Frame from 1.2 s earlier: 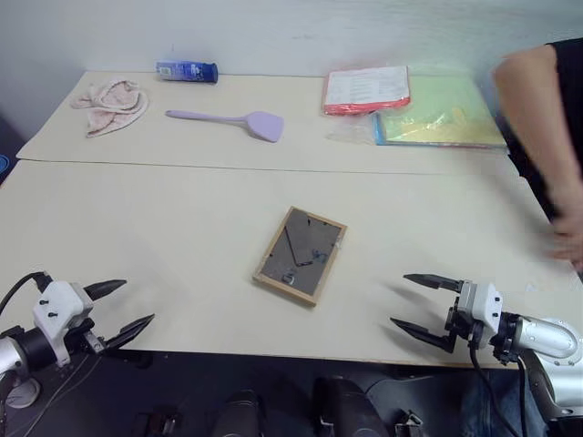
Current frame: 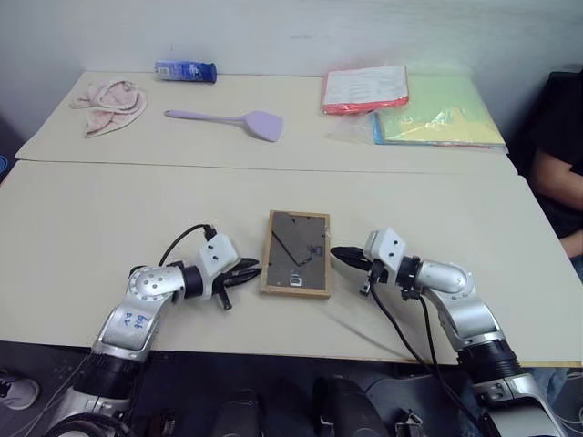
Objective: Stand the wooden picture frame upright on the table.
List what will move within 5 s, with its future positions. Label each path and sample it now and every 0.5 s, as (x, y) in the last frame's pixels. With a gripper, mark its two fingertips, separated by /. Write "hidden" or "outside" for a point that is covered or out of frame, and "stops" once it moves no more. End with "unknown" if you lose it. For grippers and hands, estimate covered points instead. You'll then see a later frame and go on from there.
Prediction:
wooden picture frame: (297, 253) (303, 254) (303, 252) (296, 245) (292, 239) (294, 239) (282, 242) (286, 243) (291, 236) (301, 227) (305, 229)
left gripper: (259, 261)/(261, 269) (244, 266)/(252, 271) (279, 269)/(284, 263) (283, 271)/(288, 264) (278, 273)/(283, 267) (277, 274)/(283, 268) (267, 271)/(271, 265) (270, 271)/(275, 263) (243, 254)/(248, 243) (207, 250)/(218, 266) (201, 255)/(217, 291)
right gripper: (331, 249)/(331, 251) (341, 269)/(341, 272) (333, 274)/(333, 277) (335, 265)/(333, 271) (326, 239)/(320, 259) (312, 221)/(302, 259) (337, 216)/(330, 261) (318, 227)/(316, 258) (312, 227)/(311, 249) (318, 231)/(314, 245) (317, 241)/(312, 258)

